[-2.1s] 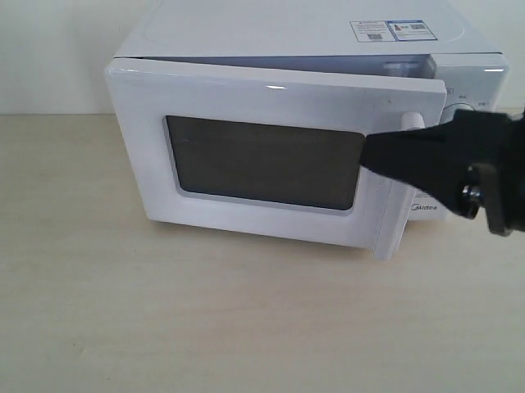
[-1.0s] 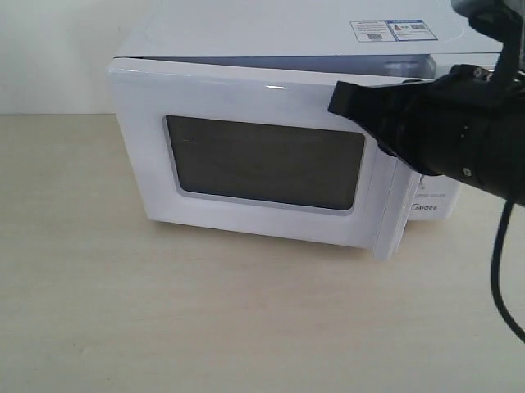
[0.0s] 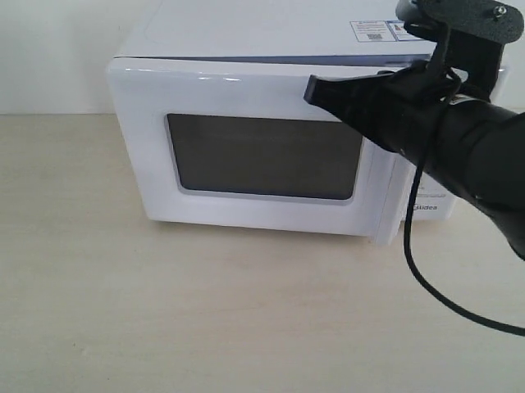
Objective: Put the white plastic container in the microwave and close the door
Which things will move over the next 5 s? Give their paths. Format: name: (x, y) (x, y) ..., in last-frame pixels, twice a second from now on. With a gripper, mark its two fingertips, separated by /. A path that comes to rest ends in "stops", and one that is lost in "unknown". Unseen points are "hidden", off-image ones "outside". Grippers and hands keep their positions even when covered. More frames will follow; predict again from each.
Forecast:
black robot gripper: (307, 96)/(312, 81) (296, 97)/(300, 82) (289, 93)/(292, 77) (296, 106)/(304, 85) (295, 174)/(340, 114) (296, 190)/(351, 121) (298, 188)/(354, 120) outside outside outside outside

